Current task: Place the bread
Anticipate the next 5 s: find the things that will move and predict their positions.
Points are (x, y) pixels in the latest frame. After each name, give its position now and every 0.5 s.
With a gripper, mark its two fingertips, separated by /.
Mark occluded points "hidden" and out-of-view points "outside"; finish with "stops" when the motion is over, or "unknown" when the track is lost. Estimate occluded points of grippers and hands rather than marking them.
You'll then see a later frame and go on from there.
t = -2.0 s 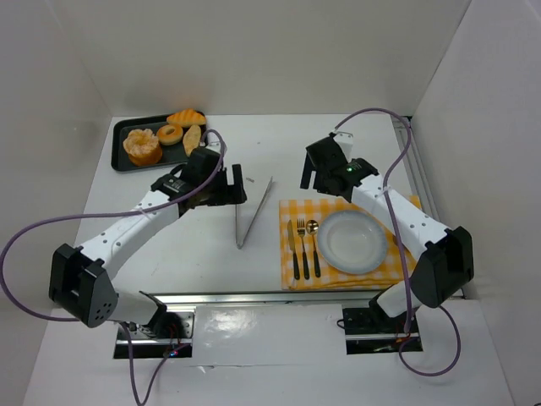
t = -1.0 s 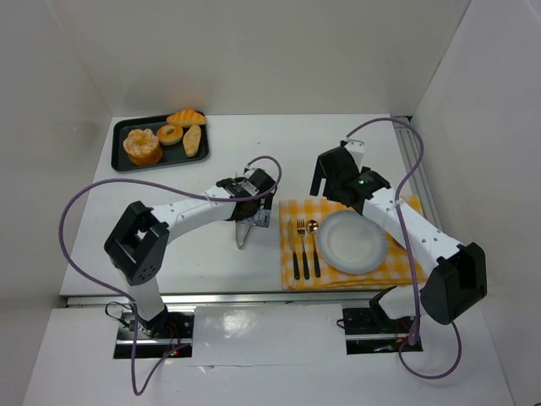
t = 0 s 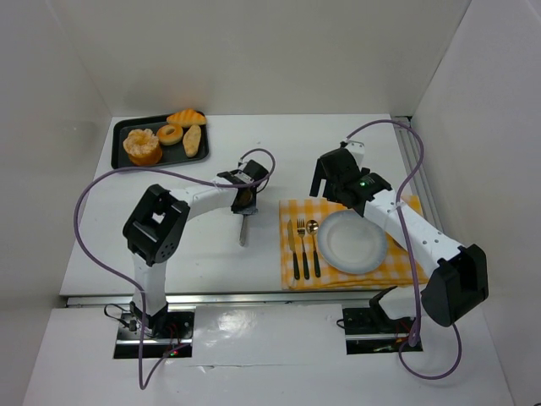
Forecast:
metal tongs: (244, 208) (206, 152) (186, 127) (183, 125) (183, 127) (183, 129) (183, 127) (179, 119) (219, 161) (310, 231) (333, 248)
striped croissant: (186, 118) (186, 118) (186, 118) (186, 118) (186, 118) (186, 117) (187, 114) (185, 102) (237, 138) (348, 216) (358, 228)
robot's left gripper: (244, 213)/(248, 213) (211, 156)/(214, 156) (181, 127)/(190, 124) (181, 131)/(193, 127) (178, 134)/(189, 129) (179, 135)/(190, 130) (184, 135)/(190, 133) (179, 123)/(185, 120) (212, 154)/(219, 153) (305, 235)/(311, 238) (325, 244)/(340, 253)
robot's right gripper: (318, 189)/(348, 195) (319, 189)/(349, 195) (319, 188)/(348, 194) (319, 186)/(348, 193) (319, 187)/(347, 193) (317, 188)/(346, 194) (317, 188)/(346, 194) (318, 186)/(347, 192) (324, 149)/(356, 157) (359, 117)/(394, 130) (366, 121)/(401, 135)

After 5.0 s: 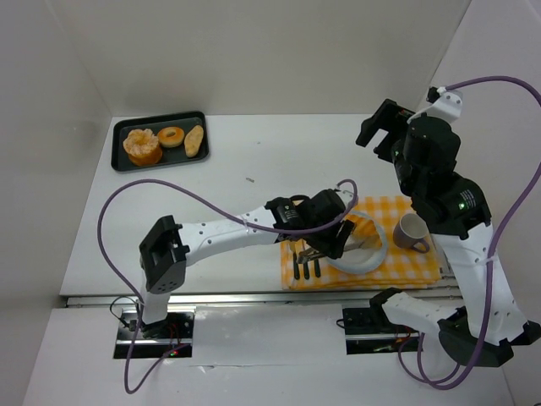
metal tongs: (334, 249) (327, 236) (242, 186) (174, 151) (171, 150) (172, 153) (169, 146) (203, 166) (249, 194) (288, 240) (293, 246)
ring-shaped bagel: (171, 136) (171, 136) hidden (171, 136) (171, 136) (171, 135) (172, 133) (217, 152) (278, 176) (331, 227) (337, 246)
robot's left gripper: (325, 244)/(341, 254) (318, 234)/(334, 244) (214, 182)/(231, 181) (175, 164)/(186, 155) (173, 161)/(181, 150) (172, 163)/(180, 151) (172, 151)/(174, 147) (168, 136)/(171, 131) (242, 183)/(247, 181) (290, 247)/(296, 248) (289, 256)/(303, 260)
robot's right gripper: (366, 121)/(401, 135) (364, 124)/(399, 138) (356, 129)/(391, 141) (345, 132)/(380, 143) (337, 135)/(371, 145) (331, 138)/(364, 146) (328, 139)/(361, 147) (327, 139)/(359, 147) (337, 135)/(370, 144) (345, 132)/(379, 143) (345, 132)/(379, 143)

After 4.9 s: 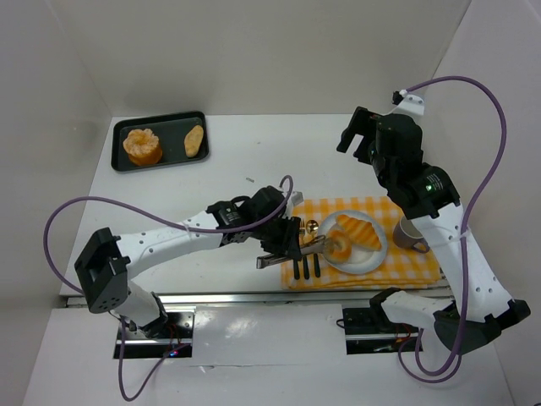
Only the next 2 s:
metal tongs: (296, 252) (282, 223) (253, 199) (244, 204) (246, 210)
robot's left gripper: (291, 255)/(301, 258) (289, 234)/(304, 238) (237, 197)/(252, 198) (230, 207)/(252, 207) (225, 194)/(249, 194)
robot's right gripper: (345, 132)/(379, 143) (345, 133)/(379, 143) (344, 133)/(377, 143) (335, 142)/(368, 151) (320, 159)/(351, 165)

